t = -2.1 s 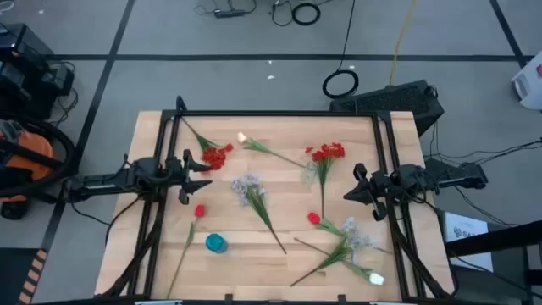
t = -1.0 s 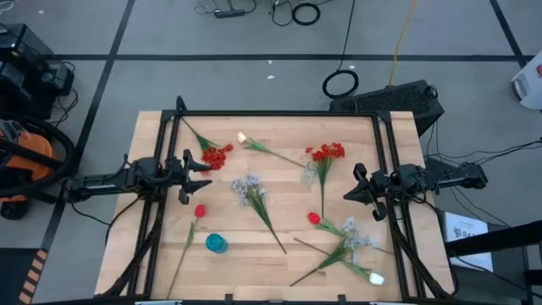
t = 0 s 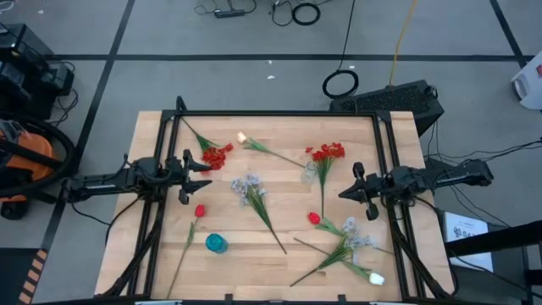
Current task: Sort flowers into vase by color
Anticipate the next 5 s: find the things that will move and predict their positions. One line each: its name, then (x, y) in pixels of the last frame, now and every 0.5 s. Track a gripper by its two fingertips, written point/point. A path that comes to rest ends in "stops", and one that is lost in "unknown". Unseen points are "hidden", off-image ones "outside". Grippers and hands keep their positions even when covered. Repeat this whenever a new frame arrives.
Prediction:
pale blue flower bunch: (253, 200) (253, 200) (253, 200) (254, 200) (254, 200) (255, 201) (257, 202) (257, 186) (263, 189) (240, 199) (211, 214)
robot's right gripper: (338, 195)/(338, 195) (325, 188)/(325, 188) (302, 173)/(302, 173) (260, 174)/(260, 174) (253, 193)/(257, 189) (257, 202)/(266, 192) (262, 201)/(263, 200) (261, 181)/(261, 180) (265, 187)/(265, 187) (242, 190)/(242, 190) (202, 216)/(202, 216)

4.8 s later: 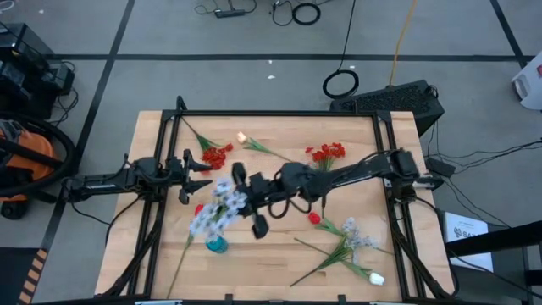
pale blue flower bunch: (220, 209) (196, 220) (198, 221) (206, 225) stops
robot's right gripper: (214, 210)/(214, 210) (195, 215)/(195, 215) (199, 217)/(199, 217) (206, 220)/(206, 220) (212, 236)/(211, 229) (230, 234)/(229, 221) (264, 214)/(265, 203) (287, 211)/(293, 205) (301, 232)/(308, 230) (315, 227)/(322, 225) (333, 208)/(340, 206)

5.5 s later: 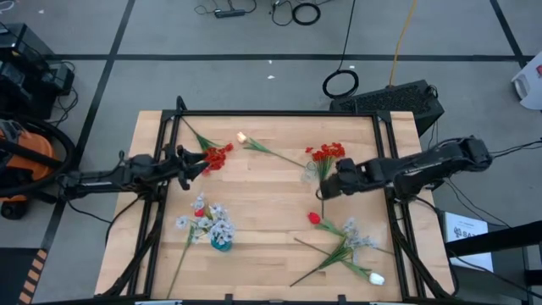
red flower bunch: (324, 165) (322, 165) (320, 164) (320, 151) (321, 131) (322, 111) (324, 108) (327, 115) (330, 127) (325, 138) (319, 144)
robot's right gripper: (332, 188)/(338, 187) (322, 176)/(329, 176) (318, 176)/(324, 176) (325, 172)/(325, 172) (334, 159)/(335, 159) (328, 131)/(328, 131) (324, 127)/(324, 127) (326, 133)/(326, 133) (327, 143)/(327, 143) (322, 152)/(322, 152) (317, 161)/(319, 156)

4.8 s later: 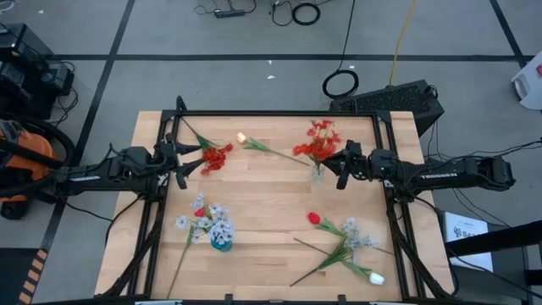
red flower bunch: (211, 151) (211, 151) (211, 151) (211, 151) (211, 151) (211, 151) (211, 151) (211, 151) (211, 151) (204, 141) (201, 123)
robot's left gripper: (202, 148)/(206, 160) (202, 147)/(206, 159) (201, 146)/(205, 155) (203, 135)/(209, 142) (188, 117)/(196, 126) (196, 120)/(195, 130) (203, 131)/(202, 140) (203, 135)/(200, 144) (204, 144)/(202, 150) (192, 142)/(192, 142) (193, 134)/(193, 135)
robot's right gripper: (319, 159)/(320, 156) (326, 158)/(328, 154) (353, 159)/(357, 156) (369, 168)/(370, 167) (368, 171)/(369, 170) (360, 166)/(360, 165) (355, 161)/(356, 161) (355, 159)/(356, 159) stops

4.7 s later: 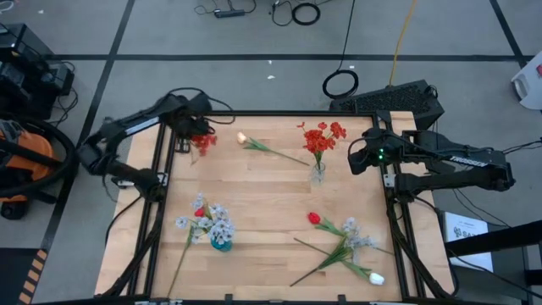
red flower bunch: (198, 135) (203, 115) (223, 113) (245, 138) (253, 164) (253, 164) (253, 164) (262, 154) (271, 143) (313, 141) (326, 154)
robot's left gripper: (184, 137)/(184, 137) (200, 125)/(200, 126) (227, 126)/(227, 126) (251, 151)/(251, 152) (259, 174)/(259, 175) (259, 172)/(259, 173) (259, 171)/(259, 172) (259, 171)/(259, 172) (259, 166)/(259, 175) (256, 161)/(256, 171) (244, 154)/(244, 163)
robot's right gripper: (352, 157)/(353, 157) (351, 162)/(352, 162) (337, 164)/(337, 164) (302, 172)/(302, 172) (284, 183)/(284, 183) (269, 191)/(272, 182) (263, 185)/(266, 175) (261, 182)/(261, 181) (269, 172)/(269, 171) (312, 161)/(312, 161) (324, 181)/(324, 181)

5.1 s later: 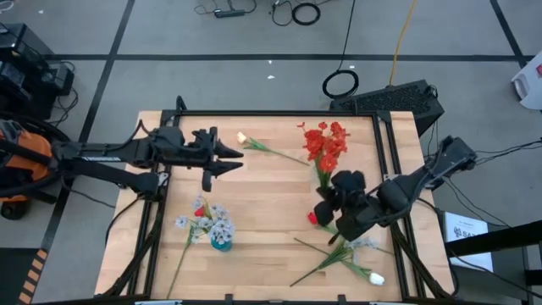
red flower bunch: (327, 158) (347, 149) (354, 143) (350, 138) (344, 140) (338, 142) stops
robot's left gripper: (243, 156)/(242, 165) (239, 161)/(238, 170) (240, 158)/(239, 166) (240, 157)/(239, 165) (240, 156)/(239, 165) (240, 157)/(239, 165) (238, 157)/(239, 165) (212, 167)/(217, 170) (196, 178)/(203, 180) stops
robot's right gripper: (318, 188)/(318, 188) (318, 180)/(318, 180) (331, 159)/(331, 159) (326, 151)/(326, 151) (319, 154)/(320, 153) (321, 159)/(324, 154) (338, 172)/(343, 164) (355, 183)/(363, 179) (351, 182)/(358, 178) (352, 187)/(359, 183) (368, 186)/(374, 183)

